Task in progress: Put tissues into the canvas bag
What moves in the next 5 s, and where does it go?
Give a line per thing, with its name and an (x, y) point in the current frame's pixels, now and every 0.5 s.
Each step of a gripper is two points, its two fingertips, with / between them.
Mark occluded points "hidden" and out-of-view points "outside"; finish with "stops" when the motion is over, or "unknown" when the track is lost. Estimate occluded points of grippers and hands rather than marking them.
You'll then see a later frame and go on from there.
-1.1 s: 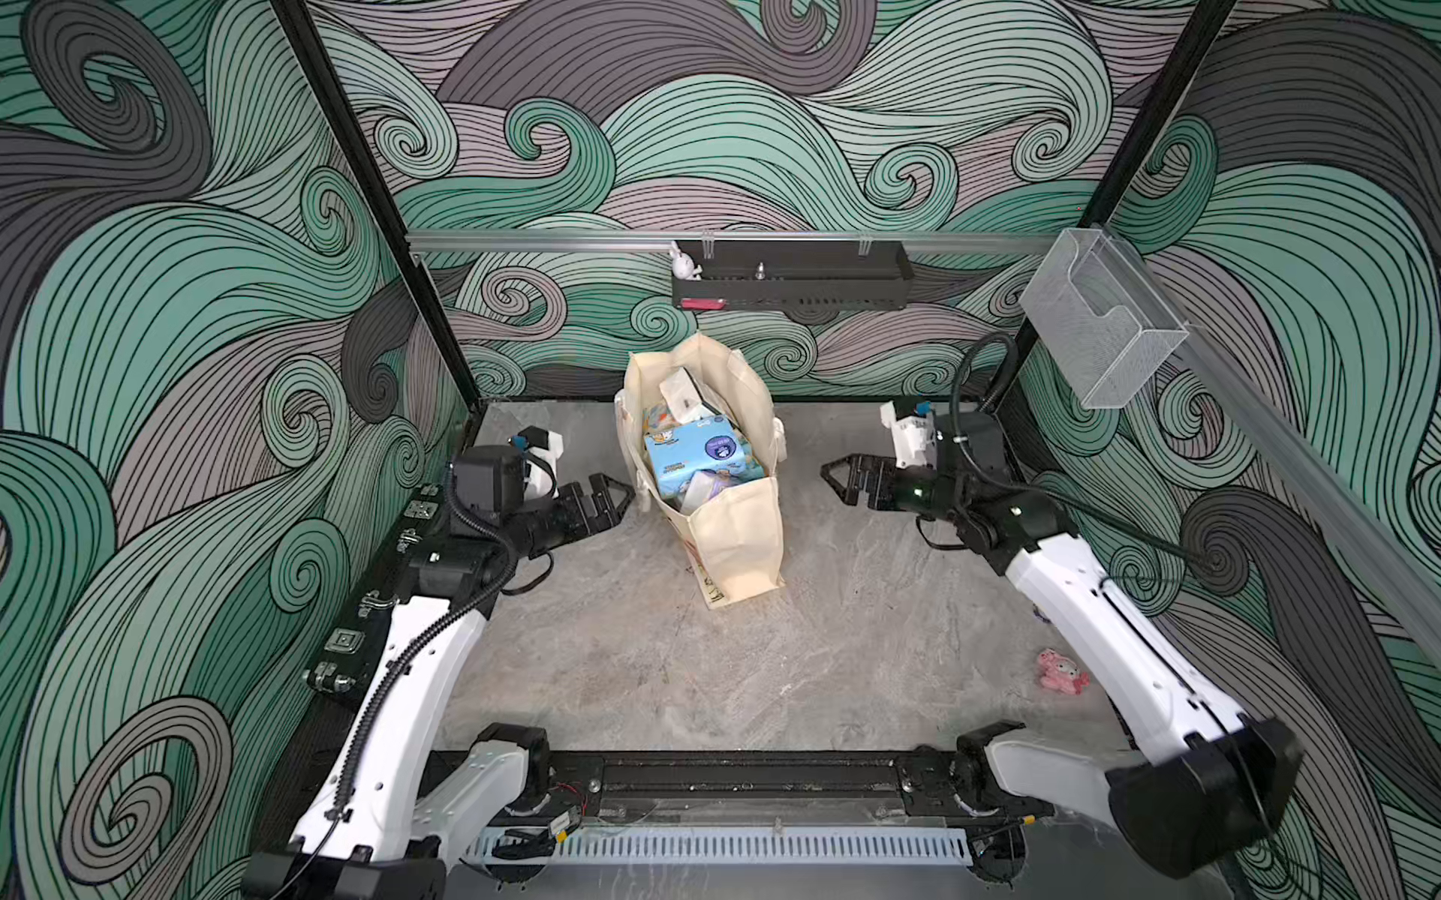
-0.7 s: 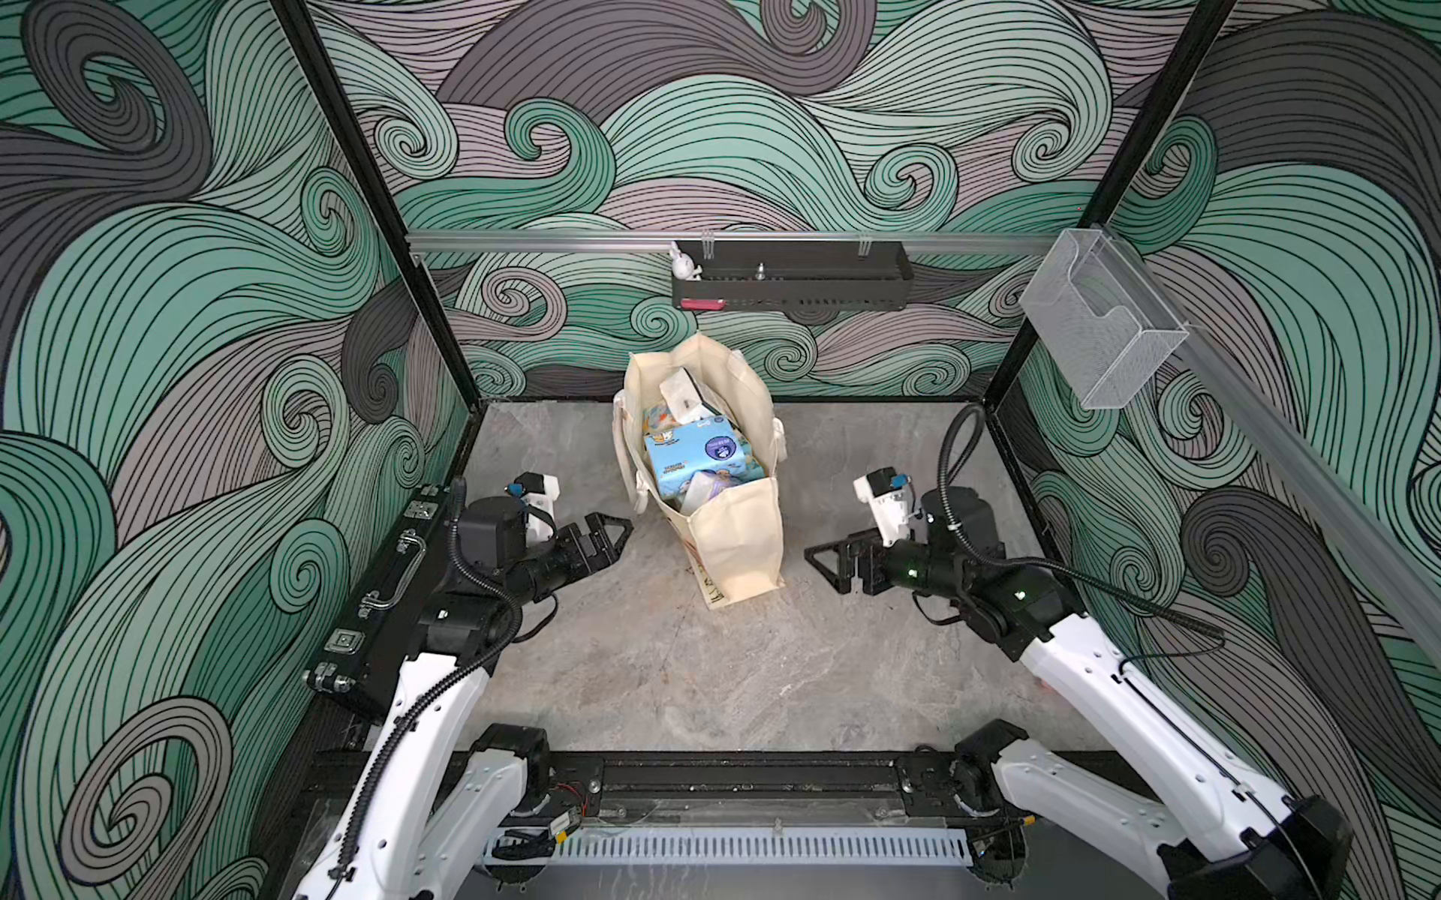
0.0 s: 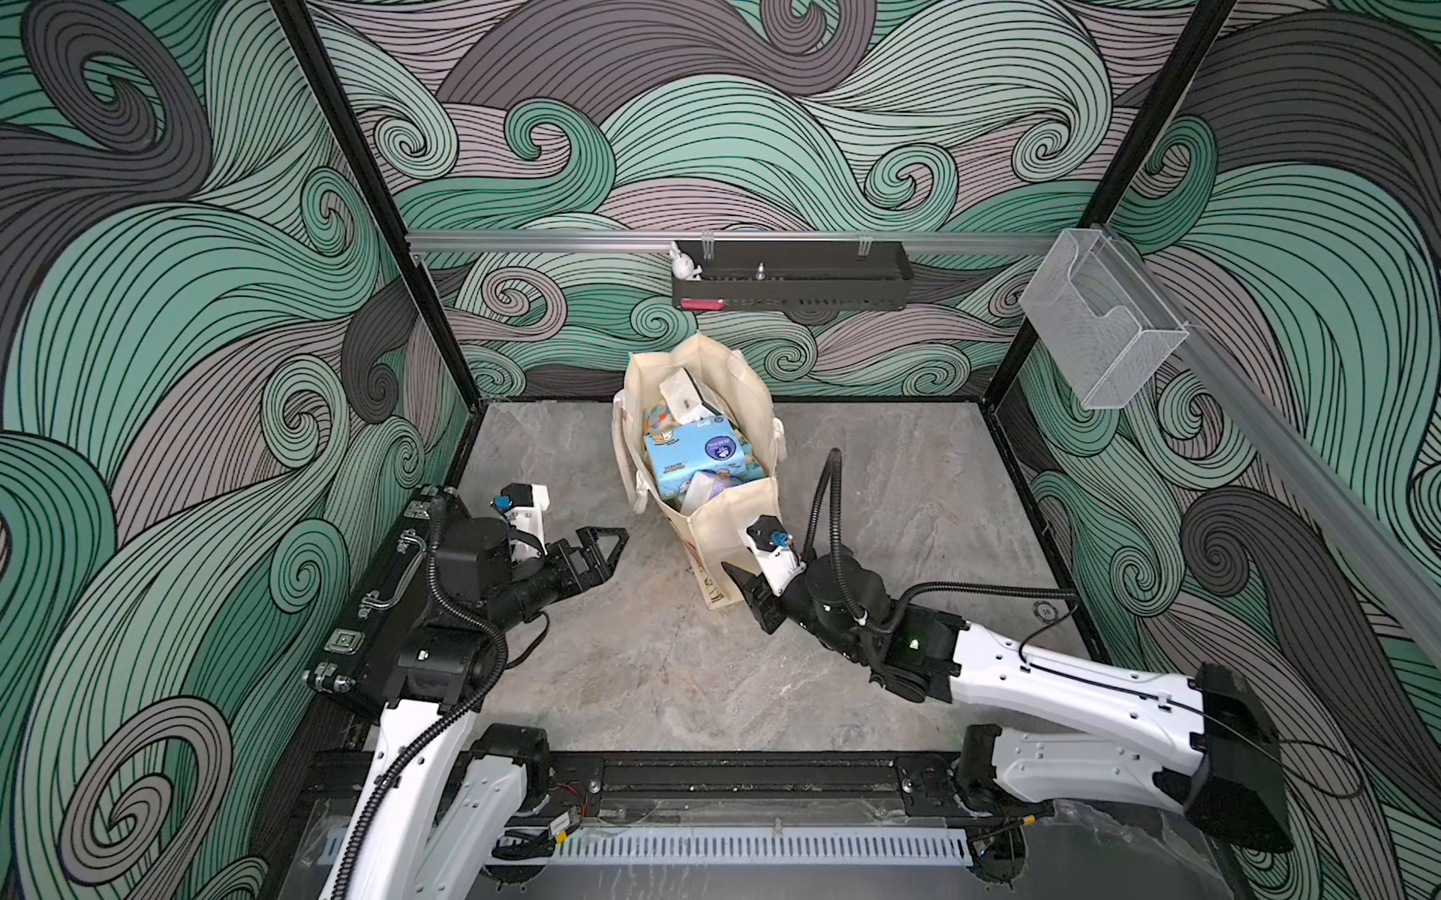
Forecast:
beige floral canvas bag with tissue packs: (705, 466) (705, 466) (707, 466) (721, 461) (739, 448) (741, 433) stops
robot's left gripper: (583, 550)/(625, 533) (585, 559)/(626, 543) (584, 561)/(627, 546) (584, 554)/(627, 539) (590, 537)/(632, 520) (590, 532)/(633, 515) (591, 531)/(634, 514) (573, 538)/(618, 521) (531, 536)/(584, 518) (512, 538)/(571, 524) (504, 535)/(558, 521)
robot's right gripper: (723, 565)/(744, 544) (688, 552)/(706, 534) (689, 529)/(692, 527) (753, 504)/(755, 503) (810, 476)/(811, 474) (840, 437)/(841, 436) (831, 462)/(858, 444) (877, 497)/(935, 485) (914, 520)/(975, 530) (914, 497)/(975, 505) (915, 500)/(976, 508)

